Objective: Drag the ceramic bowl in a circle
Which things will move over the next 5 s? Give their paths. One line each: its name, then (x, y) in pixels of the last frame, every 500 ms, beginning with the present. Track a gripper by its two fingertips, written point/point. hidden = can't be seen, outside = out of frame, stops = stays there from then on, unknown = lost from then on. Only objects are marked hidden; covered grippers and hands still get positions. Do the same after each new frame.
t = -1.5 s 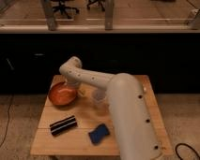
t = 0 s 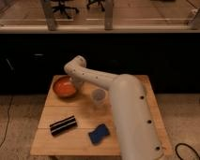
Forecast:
orange ceramic bowl: (65, 87) (68, 87) (72, 87) (74, 88) (72, 89) (74, 90) (73, 91) (71, 92) (70, 93) (69, 94) (68, 95)
robot's right gripper: (77, 90)/(76, 89) (82, 90)/(81, 89) (83, 91)/(82, 90) (86, 91)/(85, 91) (85, 92)/(84, 91) (85, 93)/(84, 92) (85, 93)/(84, 93) (83, 94)/(82, 94) (83, 95)/(82, 95) (82, 96)/(81, 96) (81, 97)/(80, 97)

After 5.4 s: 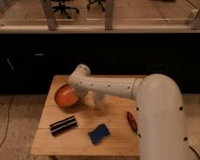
orange ceramic bowl: (67, 96) (67, 96) (67, 96) (69, 96) (70, 96) (71, 96) (72, 96) (73, 96) stops
clear plastic cup: (99, 98) (99, 98) (99, 98) (99, 98) (99, 98) (100, 98) (100, 98) (102, 99) (102, 99) (102, 99) (104, 99)
robot's right gripper: (80, 97)/(79, 97) (80, 97)/(78, 97) (80, 97)/(79, 97) (82, 97)/(80, 97) (84, 97)/(83, 97) (84, 97)/(83, 96) (85, 96)/(84, 96) (87, 96)/(86, 96) stops

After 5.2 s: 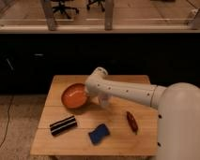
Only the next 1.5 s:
orange ceramic bowl: (75, 96) (76, 96) (78, 96) (80, 96)
clear plastic cup: (104, 99) (106, 99) (107, 99) (110, 98)
robot's right gripper: (88, 96)/(87, 96) (89, 96)/(88, 96) (91, 96)/(90, 95) (93, 95)/(92, 95)

